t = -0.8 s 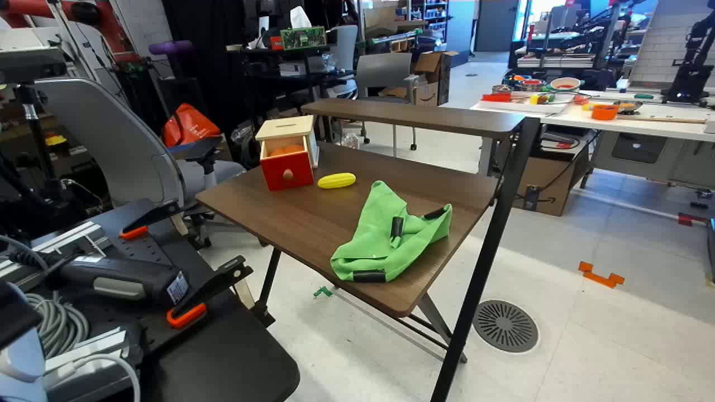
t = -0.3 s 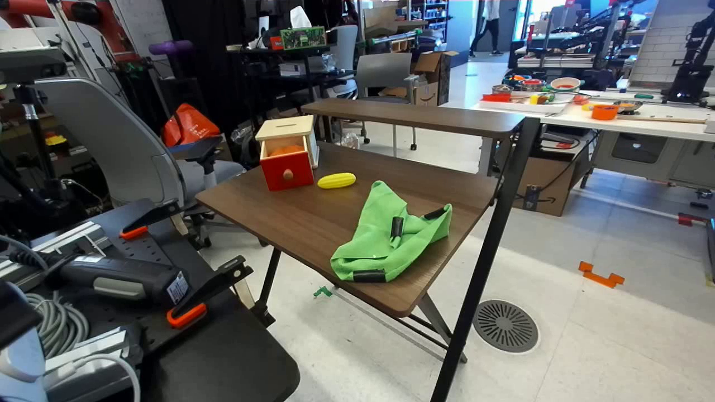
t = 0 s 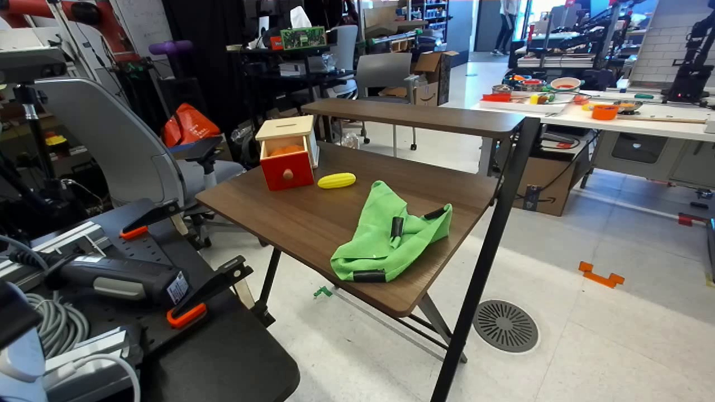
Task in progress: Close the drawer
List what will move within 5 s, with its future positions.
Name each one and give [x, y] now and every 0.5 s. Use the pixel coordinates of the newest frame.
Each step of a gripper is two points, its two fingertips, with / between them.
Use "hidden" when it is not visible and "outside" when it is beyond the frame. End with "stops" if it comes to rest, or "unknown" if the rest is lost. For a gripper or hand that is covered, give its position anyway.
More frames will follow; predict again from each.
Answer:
gripper: outside outside [232, 44]/[185, 36] [235, 49]/[187, 41] [261, 85]/[217, 83] [287, 129]/[243, 131] [303, 154]/[261, 161] [309, 165]/[272, 172] [298, 171]/[264, 176] [292, 166]/[258, 169] [290, 168]/[256, 170]

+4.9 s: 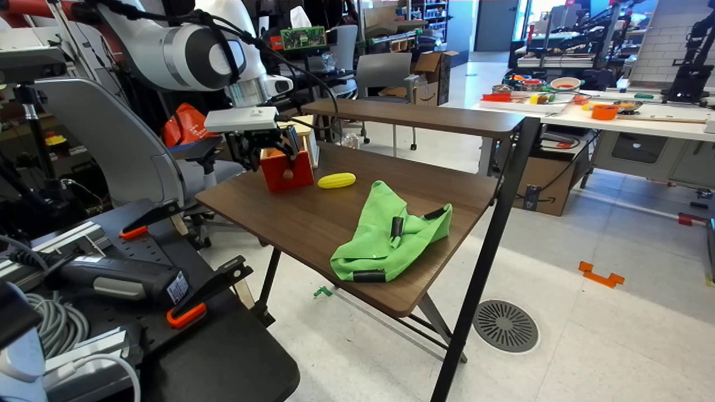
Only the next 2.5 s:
red drawer with wooden knob: [286, 164] [285, 160] [284, 157] [284, 153] stops
gripper: [292, 167]/[258, 170] [285, 168]/[252, 170] [288, 156]/[255, 159] [289, 150]/[258, 153] [291, 147]/[261, 149] [287, 156]/[255, 157]

